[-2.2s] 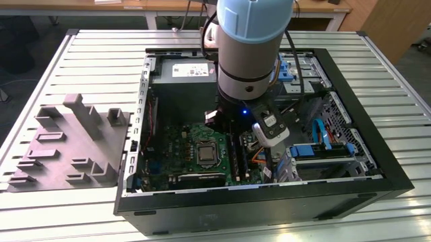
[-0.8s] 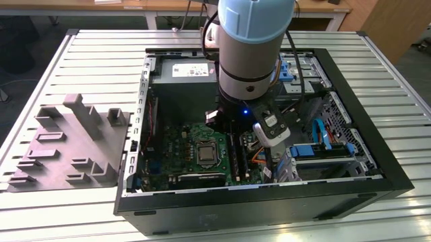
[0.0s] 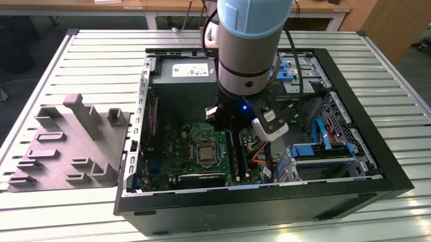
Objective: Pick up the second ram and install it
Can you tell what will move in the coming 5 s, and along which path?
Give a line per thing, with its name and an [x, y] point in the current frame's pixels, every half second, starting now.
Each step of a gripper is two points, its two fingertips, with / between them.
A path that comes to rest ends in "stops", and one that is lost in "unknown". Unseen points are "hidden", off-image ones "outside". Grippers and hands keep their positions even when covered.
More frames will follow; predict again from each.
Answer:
gripper: [236, 137]/[236, 137] [236, 133]/[235, 133] [235, 130]/[235, 130] stops

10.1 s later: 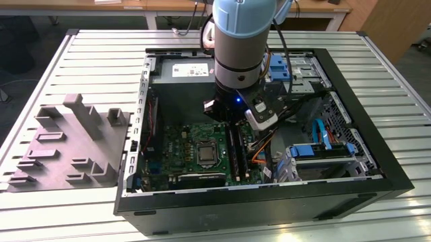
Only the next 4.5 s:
gripper: [233, 130]/[233, 130] [233, 128]/[233, 128] [234, 125]/[233, 125] [234, 125]/[233, 125] [234, 125]/[234, 125] [234, 129]/[234, 130] [235, 135]/[235, 135] [236, 141]/[236, 141] [237, 147]/[237, 147] [238, 151]/[238, 151]

